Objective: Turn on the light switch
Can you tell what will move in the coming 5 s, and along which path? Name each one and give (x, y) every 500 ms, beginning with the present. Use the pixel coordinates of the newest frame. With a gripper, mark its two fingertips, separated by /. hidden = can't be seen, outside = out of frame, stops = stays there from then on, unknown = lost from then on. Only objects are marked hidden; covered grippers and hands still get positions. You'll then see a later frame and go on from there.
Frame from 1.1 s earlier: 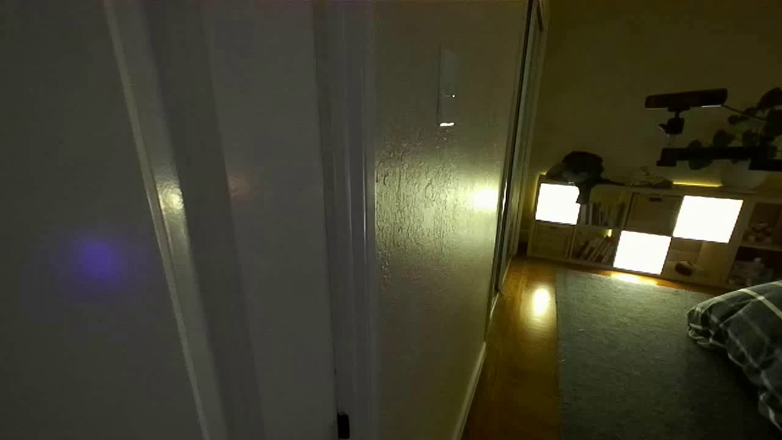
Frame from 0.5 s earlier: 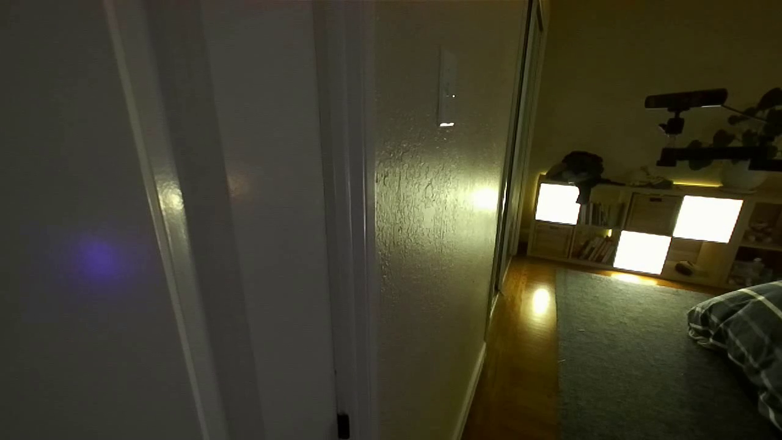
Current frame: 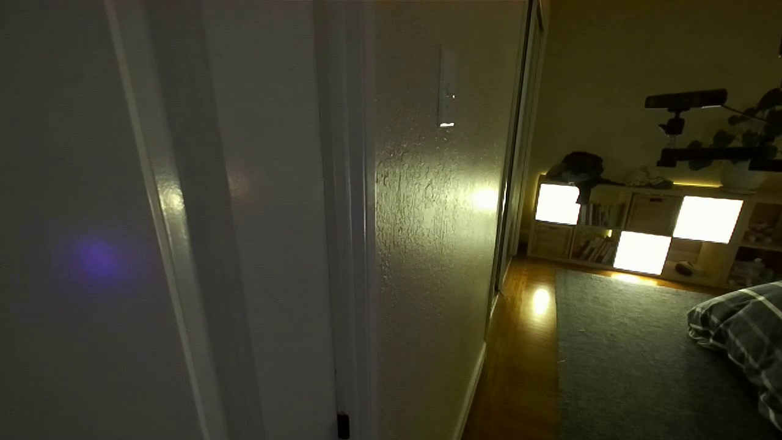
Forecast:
gripper: outside (678, 111)/(687, 95) (613, 122)/(613, 114) (612, 121)/(611, 112) (564, 131)/(556, 129) (509, 135)/(499, 136) (472, 117)/(467, 118) (454, 110)/(453, 110) (450, 110)/(449, 110) (461, 113)/(460, 114) (460, 113)/(459, 114)

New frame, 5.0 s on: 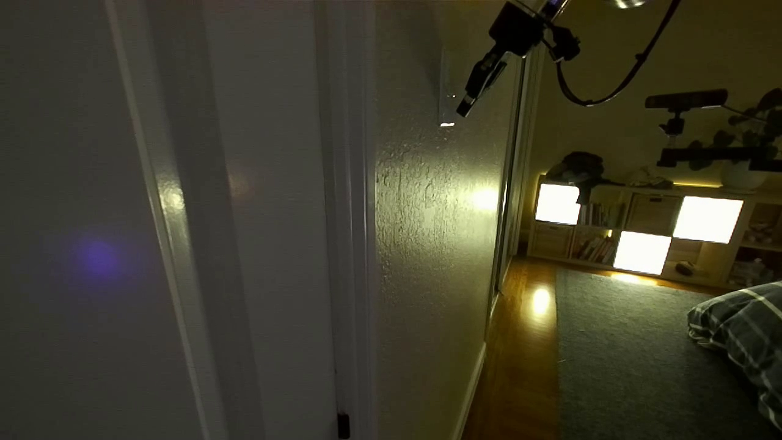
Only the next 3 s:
gripper: (460, 113)/(459, 114) (451, 111)/(451, 111) (453, 108)/(452, 108) (454, 104)/(454, 105) (459, 87)/(458, 87) (499, 140)/(498, 140) (554, 171)/(554, 171)

